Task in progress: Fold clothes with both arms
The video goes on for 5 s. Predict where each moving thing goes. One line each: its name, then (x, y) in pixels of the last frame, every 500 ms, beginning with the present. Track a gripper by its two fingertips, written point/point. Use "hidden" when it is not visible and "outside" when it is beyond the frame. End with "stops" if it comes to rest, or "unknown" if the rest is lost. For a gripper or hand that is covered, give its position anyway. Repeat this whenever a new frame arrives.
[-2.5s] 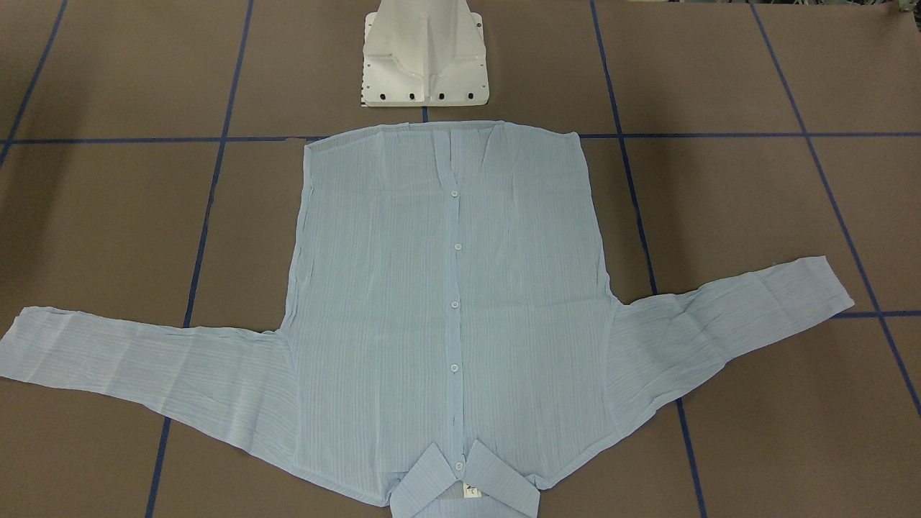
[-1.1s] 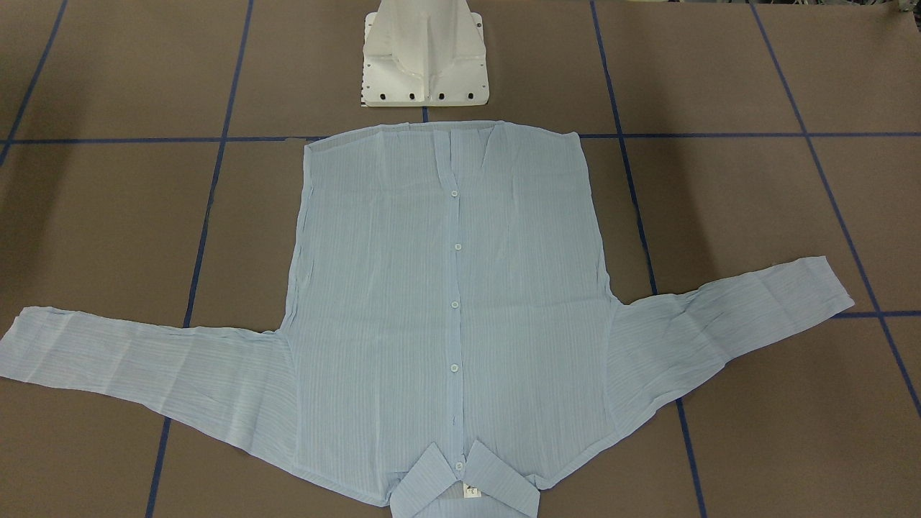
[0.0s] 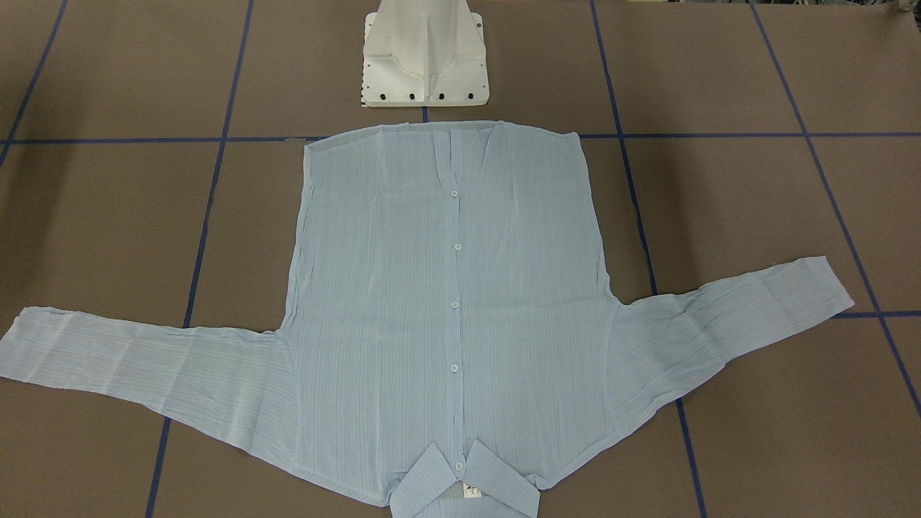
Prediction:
robot's right gripper: outside outside outside outside (12, 351)/outside (16, 348)/outside (12, 349)/outside (6, 354)/outside (2, 360)/outside stops

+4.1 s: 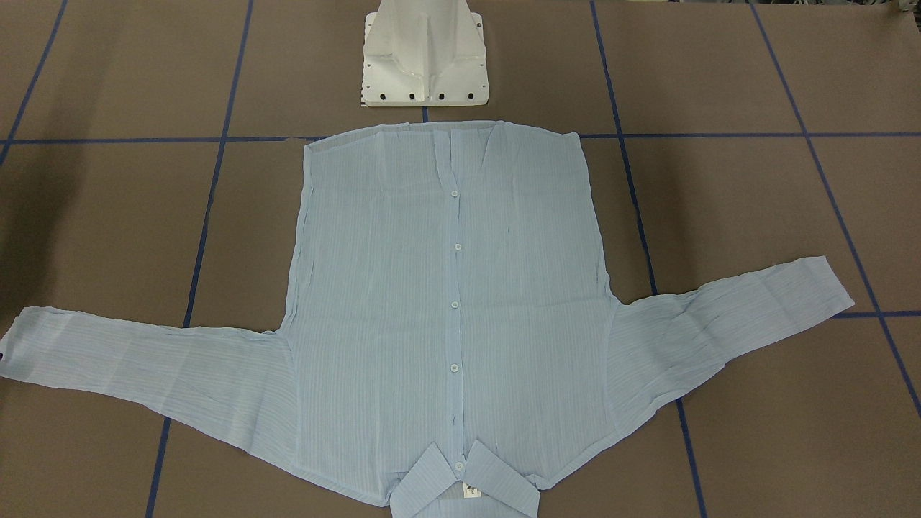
light blue button-up shirt: (443, 318) (443, 318) (443, 318) (444, 318) (446, 318) (458, 317) (467, 316) (472, 315) (477, 314) stops
robot's right gripper: (1, 360)/outside outside outside outside outside (71, 370)/(71, 370) (253, 371)/(253, 371) (420, 369)/(420, 369) (484, 340)/(484, 340) (536, 311)/(536, 311) (544, 313)/(544, 313)

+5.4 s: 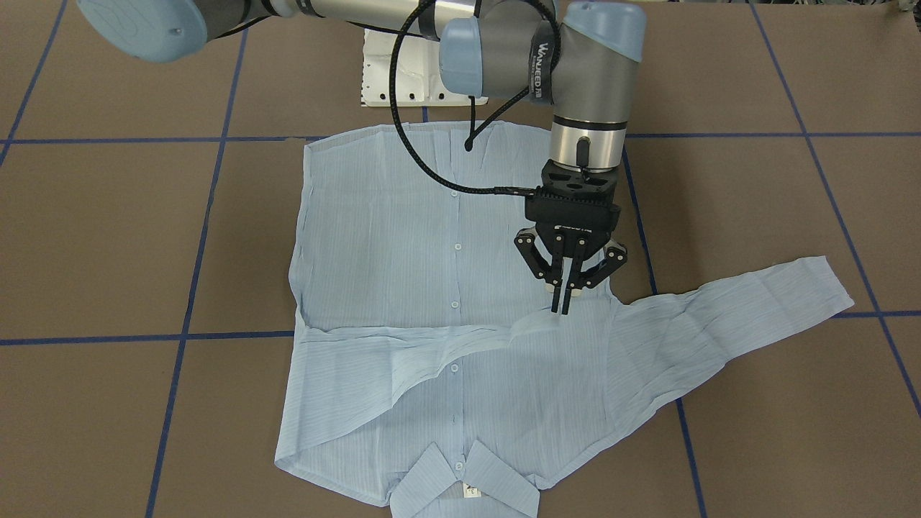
robot's left gripper: outside outside outside (906, 279)/(848, 251) (891, 266)/(837, 246) (873, 257)/(825, 240) (846, 259)/(813, 246) (838, 263)/(810, 251) (832, 267)/(811, 258) stops
robot's right gripper: (574, 312)/(559, 309) (569, 347)/(501, 329) (362, 388)/(292, 376) (118, 336)/(44, 344) (48, 303)/outside stops

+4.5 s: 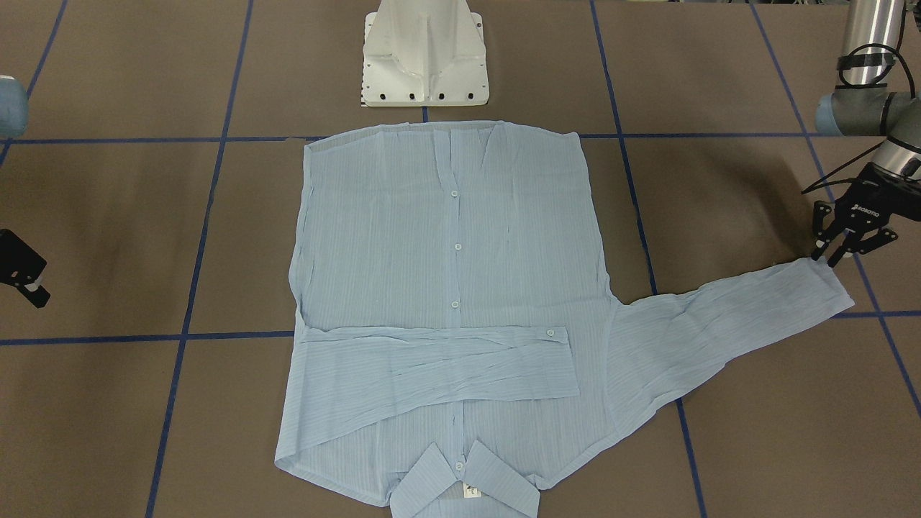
light blue button-up shirt: (482, 314) (482, 314) (482, 314) (482, 314) (481, 314) (480, 314) (476, 314) (469, 314) (462, 314) (456, 314) (452, 314)
robot's left gripper: (829, 266)/(814, 260) (830, 263)/(815, 257) (829, 263)/(816, 258) (827, 263)/(815, 258) (820, 261)/(813, 258) (803, 259)/(803, 258) (770, 276)/(770, 276) (688, 327)/(687, 327) (512, 331)/(511, 330) (414, 316)/(413, 315) (370, 291)/(370, 290)

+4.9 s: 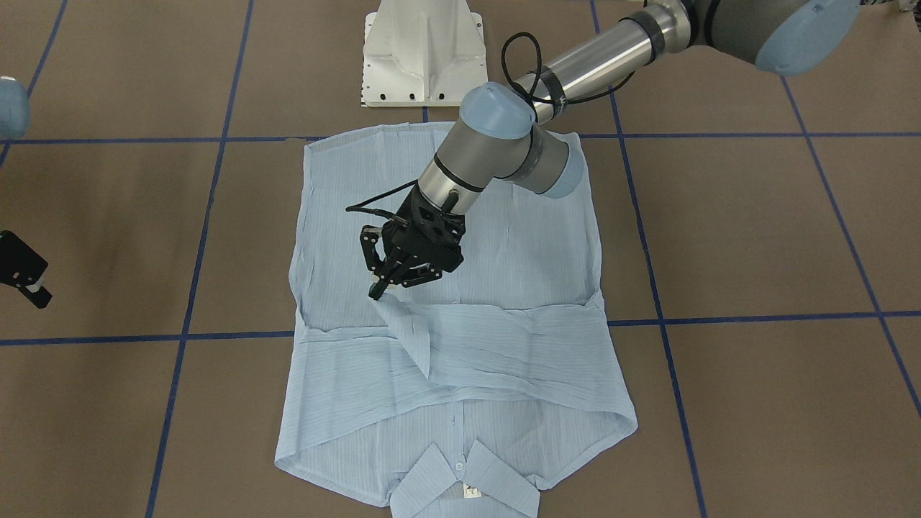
robot's left gripper: (374, 295)/(373, 295) (358, 272)/(342, 264) (399, 289)/(351, 262) (508, 270)/(459, 240) (622, 213)/(574, 188) (645, 172)/(604, 155) (595, 157)/(555, 149) (580, 154)/(547, 151) (579, 143)/(547, 140) (579, 141)/(552, 139) (582, 142)/(560, 141)
robot's right gripper: (45, 304)/outside (46, 304)/outside (61, 303)/outside (185, 266)/(131, 271) (276, 168)/(229, 171) (306, 126)/(261, 127) (308, 124)/(263, 125) (309, 127)/(264, 127) stops

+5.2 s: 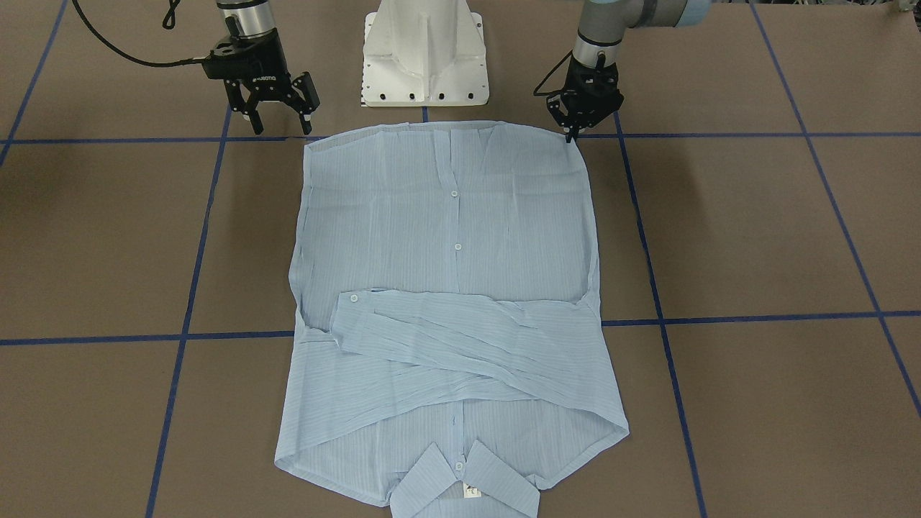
light blue button-up shirt: (450, 314) (450, 314) (450, 314) (450, 314) (450, 314) (450, 314) (450, 314) (450, 310) (445, 280) (439, 250) (435, 223)
robot's left gripper: (572, 142)/(568, 142) (565, 138)/(565, 138) (561, 137)/(561, 137) (561, 139)/(561, 139) (560, 138)/(560, 138) (560, 138)/(560, 138) (560, 138)/(560, 138) (560, 138)/(560, 138) (557, 132)/(557, 132) (556, 66)/(556, 66) (551, 50)/(551, 50)
robot's right gripper: (306, 135)/(262, 135) (306, 136)/(262, 136) (309, 138)/(269, 138) (314, 147)/(289, 147) (315, 147)/(293, 147) (317, 147)/(299, 147) (314, 148)/(306, 148) (309, 150)/(307, 150) (306, 142)/(306, 142) (297, 52)/(296, 52) (286, 39)/(285, 39)

